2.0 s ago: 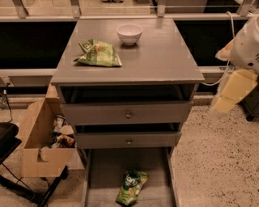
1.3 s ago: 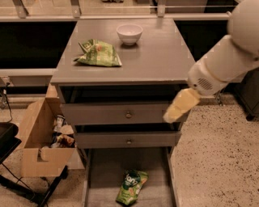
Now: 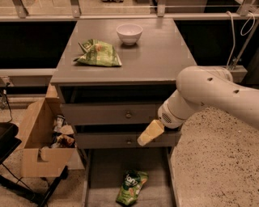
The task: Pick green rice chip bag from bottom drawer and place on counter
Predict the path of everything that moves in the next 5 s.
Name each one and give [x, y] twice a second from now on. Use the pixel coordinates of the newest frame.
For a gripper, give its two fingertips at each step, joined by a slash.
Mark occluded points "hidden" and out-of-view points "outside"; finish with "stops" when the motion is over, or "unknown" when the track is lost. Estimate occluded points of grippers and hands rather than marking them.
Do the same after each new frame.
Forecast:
gripper with yellow fingers: [140, 143]/[156, 117] [129, 159]/[146, 135] [123, 172]/[139, 152] [118, 183]/[134, 165] [116, 185]/[132, 169] [117, 183]/[133, 168] [119, 177]/[135, 165] [121, 172]/[137, 163] [121, 170]/[138, 164] [121, 179]/[138, 173] [121, 182]/[138, 175]

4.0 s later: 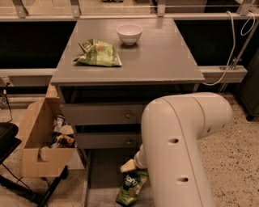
gripper with yellow fingers: [121, 170]/[138, 164] [121, 179]/[138, 173] [121, 182]/[138, 175] [119, 180]/[138, 175] [119, 178]/[139, 175] [120, 177]/[141, 176] [123, 178]/[141, 178] [128, 180]/[139, 180] [131, 181]/[136, 181] [132, 182]/[135, 181] [134, 182]/[137, 181]

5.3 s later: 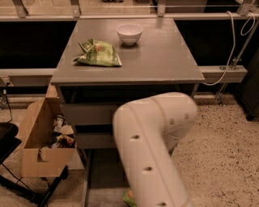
green rice chip bag: [137, 191] [140, 190] [137, 178] [138, 166] [153, 158] [153, 146] [153, 127] [157, 95] [159, 57] [154, 34] [154, 30]
gripper with yellow fingers: [136, 182]/[138, 181] [140, 179]/[142, 177] [137, 166]/[139, 164] [139, 153]/[142, 151] [155, 146]/[157, 144] [155, 133]/[157, 130] [157, 113]/[159, 110] [162, 81]/[163, 78] [164, 43]/[166, 40] [159, 19]/[161, 16] [159, 16]/[161, 13]

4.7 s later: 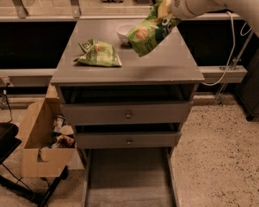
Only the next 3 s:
green rice chip bag: [153, 29] [154, 30] [154, 32] [153, 36] [152, 46] stops
gripper with yellow fingers: [158, 15]/[160, 11] [159, 16]/[161, 13] [158, 18]/[160, 14] [152, 18]/[158, 12] [139, 17]/[156, 5] [139, 17]/[156, 5] outside

